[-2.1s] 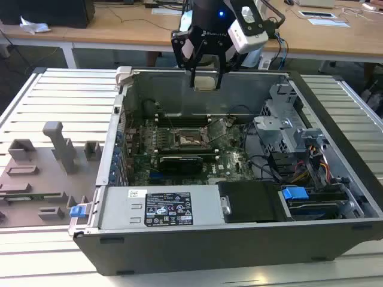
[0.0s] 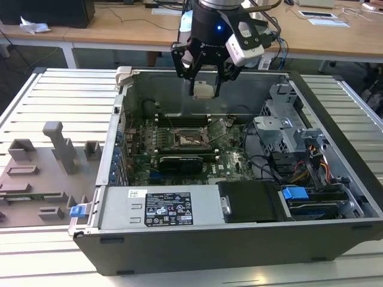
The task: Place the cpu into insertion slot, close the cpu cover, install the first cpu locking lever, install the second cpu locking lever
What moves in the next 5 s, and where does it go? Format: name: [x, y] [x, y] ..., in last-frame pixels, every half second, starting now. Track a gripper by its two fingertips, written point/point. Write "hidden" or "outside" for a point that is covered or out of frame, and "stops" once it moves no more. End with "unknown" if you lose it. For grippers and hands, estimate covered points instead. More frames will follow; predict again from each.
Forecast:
silver CPU chip: [204, 91] [204, 93] [203, 95] [203, 97] [203, 100] [202, 102] [202, 104] [202, 107] [201, 108] stops
gripper: [214, 96]/[192, 95] [213, 97]/[192, 96] [213, 98]/[192, 98] [213, 101]/[192, 100] [212, 103]/[192, 102] [212, 106]/[191, 105] [212, 108]/[191, 107] [211, 110]/[191, 109] [211, 112]/[191, 112] stops

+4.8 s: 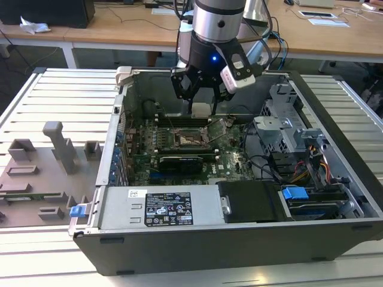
silver CPU chip: [201, 110] [201, 110] [201, 111] [201, 112] [200, 113] [200, 116] [200, 118] [199, 118] [197, 120] stops
gripper: [211, 113]/[191, 113] [211, 114]/[191, 113] [210, 114]/[191, 114] [210, 115]/[191, 115] [210, 116]/[191, 116] [210, 118]/[190, 117] [209, 121]/[190, 120] [209, 122]/[190, 121] [207, 122]/[189, 121] [204, 124]/[186, 124] [204, 125]/[186, 124]

